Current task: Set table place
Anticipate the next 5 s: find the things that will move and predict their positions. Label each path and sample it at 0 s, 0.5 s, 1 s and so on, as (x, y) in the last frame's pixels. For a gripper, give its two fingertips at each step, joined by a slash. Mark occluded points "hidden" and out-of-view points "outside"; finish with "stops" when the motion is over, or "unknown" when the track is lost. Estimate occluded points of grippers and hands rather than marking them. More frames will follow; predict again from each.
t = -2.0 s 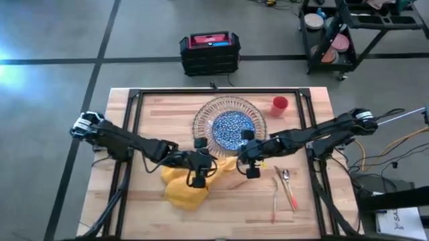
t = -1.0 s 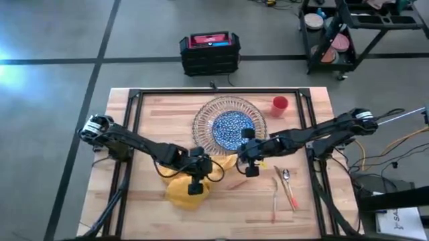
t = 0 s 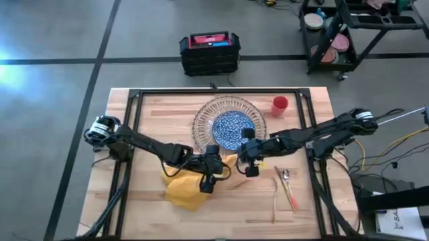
yellow cloth napkin: (192, 181) (192, 181) (191, 181) (191, 181) (191, 182) (190, 183) (190, 183) (192, 180) (201, 171) (203, 170) (204, 171)
left gripper: (215, 167)/(212, 178) (213, 168)/(210, 178) (212, 167)/(210, 175) (211, 166)/(209, 172) (210, 166)/(209, 171) (209, 167)/(209, 171) (209, 167)/(209, 170) (208, 162)/(208, 165) (207, 155)/(207, 158) (204, 154)/(205, 159) (201, 154)/(202, 161)
right gripper: (237, 155)/(237, 157) (237, 155)/(237, 157) (234, 153)/(234, 155) (231, 152)/(231, 154) (226, 152)/(226, 154) (218, 154)/(219, 156) (216, 155)/(217, 157) (218, 150)/(219, 152) (226, 146)/(226, 148) (228, 147)/(229, 149) (230, 150)/(231, 152)

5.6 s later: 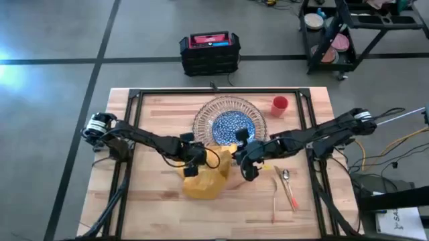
yellow cloth napkin: (205, 171) (205, 172) (204, 172) (204, 172) (204, 172) (201, 159) (198, 141) (203, 139) (211, 145) (220, 151) (218, 159)
left gripper: (196, 154)/(198, 165) (194, 152)/(198, 162) (192, 150)/(197, 160) (192, 152)/(195, 158) (194, 149)/(195, 151) (181, 137)/(182, 139) (166, 129)/(166, 131) (166, 135)/(166, 137) (173, 147)/(173, 149) (179, 159)/(179, 161) (171, 164)/(171, 166)
right gripper: (232, 153)/(233, 155) (232, 154)/(233, 156) (233, 155)/(234, 157) (233, 155)/(234, 157) (232, 152)/(233, 154) (232, 144)/(232, 146) (235, 129)/(235, 131) (242, 123)/(242, 125) (251, 125)/(251, 128) (260, 128)/(260, 131) (264, 132)/(264, 135)

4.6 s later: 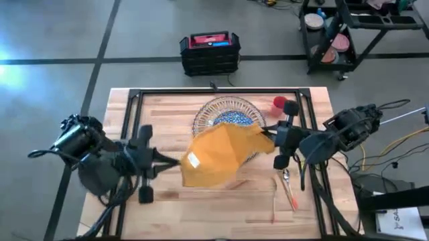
yellow cloth napkin: (221, 152) (218, 160) (218, 162) (218, 166) (216, 173) (212, 177) (209, 180) (206, 179) stops
left gripper: (180, 161)/(180, 163) (170, 164)/(170, 166) (179, 181)/(179, 183) (190, 192)/(190, 194) (189, 190)/(189, 192) (183, 186)/(184, 188) (176, 181)/(178, 183) (164, 180)/(166, 182) (168, 179)/(169, 181) (168, 178)/(169, 180) (162, 177)/(164, 179)
right gripper: (261, 129)/(261, 132) (265, 133)/(264, 136) (251, 135)/(250, 137) (241, 128)/(241, 131) (233, 126)/(234, 128) (215, 136)/(216, 138) (197, 146)/(198, 148) (204, 145)/(208, 154) (216, 178)/(220, 191) (217, 206)/(219, 219) (221, 210)/(221, 221)

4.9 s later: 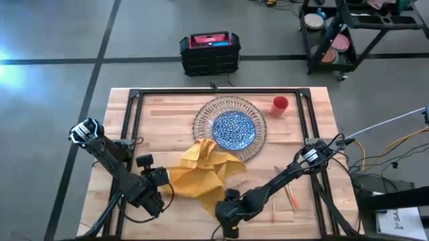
yellow cloth napkin: (204, 178) (204, 177) (204, 175) (197, 165) (189, 154) (186, 144) (204, 134) (214, 137) (204, 153) (195, 168) (193, 181)
left gripper: (163, 177)/(164, 179) (161, 177)/(162, 179) (161, 177)/(162, 179) (153, 158)/(154, 160) (145, 138)/(145, 140) (138, 121)/(138, 123) (139, 118)/(139, 120) (148, 132)/(149, 134) (143, 160)/(144, 162) (139, 188)/(139, 190) (140, 198)/(140, 200)
right gripper: (220, 210)/(221, 222) (225, 212)/(224, 215) (228, 204)/(227, 206) (228, 180)/(227, 182) (228, 156)/(227, 158) (230, 133)/(228, 134) (238, 115)/(236, 117) (256, 119)/(254, 121) (257, 148)/(256, 150) (258, 176)/(257, 178) (251, 180)/(249, 182)

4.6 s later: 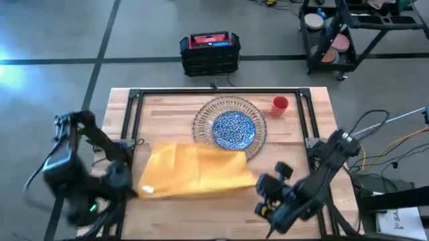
yellow cloth napkin: (193, 171) (193, 184) (194, 196) stops
left gripper: (138, 194)/(138, 196) (140, 198)/(140, 200) (142, 203)/(142, 205) (143, 204)/(144, 206) (141, 206)/(141, 208) (142, 204)/(143, 206) (144, 199)/(144, 201) (142, 195)/(143, 197) stops
right gripper: (259, 182)/(257, 184) (249, 179)/(247, 181) (239, 177)/(237, 179) (234, 179)/(233, 181) (237, 182)/(235, 184) (237, 182)/(235, 184) (234, 179)/(233, 181) (231, 172)/(229, 176) (228, 174)/(224, 182) (226, 170)/(223, 179) (223, 164)/(223, 173)

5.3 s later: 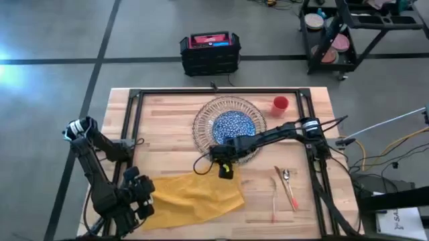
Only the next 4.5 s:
left gripper: (143, 193)/(144, 195) (143, 193)/(144, 195) (143, 192)/(144, 194) (145, 190)/(146, 192) (145, 189)/(148, 193) (149, 188)/(156, 199) (159, 189)/(165, 202) (156, 186)/(163, 198) stops
right gripper: (222, 160)/(223, 169) (222, 164)/(222, 167) (229, 167)/(228, 169) (235, 168)/(234, 171) (235, 167)/(232, 174) (237, 181)/(232, 191) (237, 191)/(231, 200) (248, 200)/(240, 208) (237, 195)/(229, 203) (231, 192)/(223, 201)

